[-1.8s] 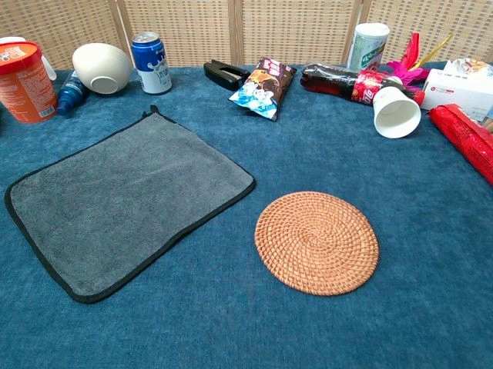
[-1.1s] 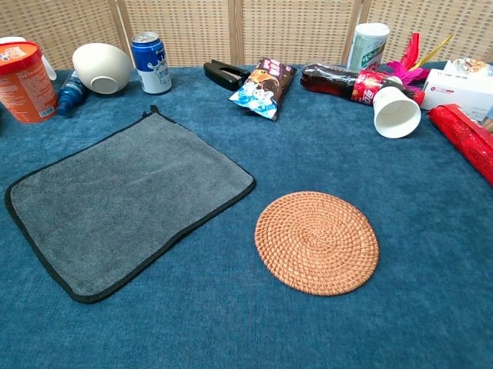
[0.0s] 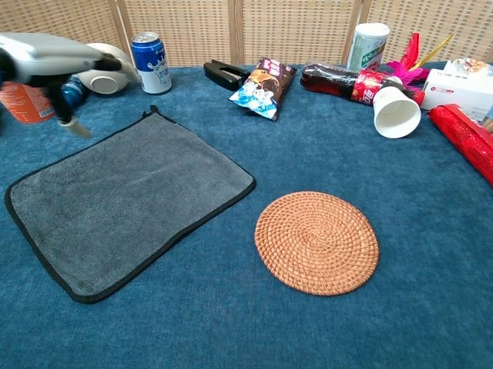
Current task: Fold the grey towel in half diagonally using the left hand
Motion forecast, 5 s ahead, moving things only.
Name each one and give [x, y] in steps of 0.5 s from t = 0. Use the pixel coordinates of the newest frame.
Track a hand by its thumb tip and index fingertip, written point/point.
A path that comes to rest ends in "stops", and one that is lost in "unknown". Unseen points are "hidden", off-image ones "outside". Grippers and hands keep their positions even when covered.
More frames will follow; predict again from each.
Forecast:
left robot hand: [89, 136]/[140, 81] [156, 155]/[204, 110] [180, 157]/[221, 118] [189, 161]/[227, 128] [190, 164]/[223, 134] [191, 162]/[215, 138] [192, 160]/[207, 141] [193, 153]/[200, 138] [191, 148]/[192, 137] [178, 147]/[184, 131] [161, 137]/[202, 91]

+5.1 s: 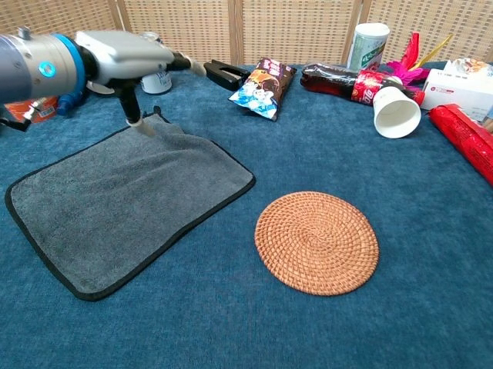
left robot hand: [154, 135]/[205, 75] [155, 128]/[199, 72] [174, 142]/[206, 107] [185, 147]/[211, 118] [196, 147]/[214, 129] [197, 148]/[206, 137] [197, 149]/[198, 141] [193, 148]/[193, 141] [178, 151]/[178, 144] [159, 157]/[159, 150] [145, 165]/[144, 156]

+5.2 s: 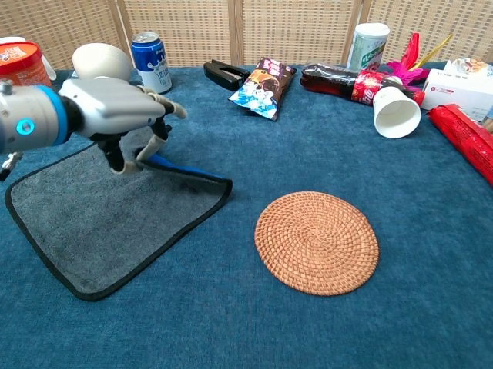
grey and blue towel: [114, 202] [109, 205] [105, 208] [99, 211] [95, 213] [92, 215] [90, 216] [89, 217] stops
left robot hand: [140, 168]/[139, 159] [122, 181]/[122, 172] [106, 196]/[105, 187] [88, 209]/[87, 201] [65, 216]/[65, 207] [53, 221]/[53, 212] [40, 223]/[41, 213] [38, 223]/[39, 214] [31, 224]/[33, 214] [27, 228]/[46, 205] [25, 232]/[107, 159]

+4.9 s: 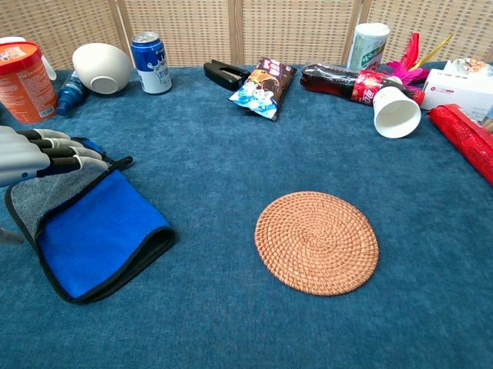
left robot hand: [23, 240]/[107, 168] [32, 201]/[105, 125] [57, 179]/[102, 135] [75, 171]/[105, 144] [89, 167]/[107, 149] [99, 160]/[107, 152] [99, 159]/[101, 153] [90, 155]/[89, 150] [65, 158]/[64, 152] [45, 160]/[45, 155] [27, 162]/[27, 158]

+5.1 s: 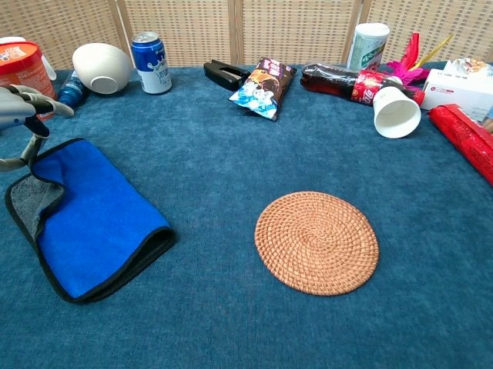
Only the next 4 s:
left robot hand: [24, 163]/[24, 158] [14, 165]/[14, 160] [0, 166]/[2, 161] [0, 171]/[0, 165] [0, 177]/[18, 157] [0, 173]/[41, 117] [0, 160]/[31, 102] outside outside

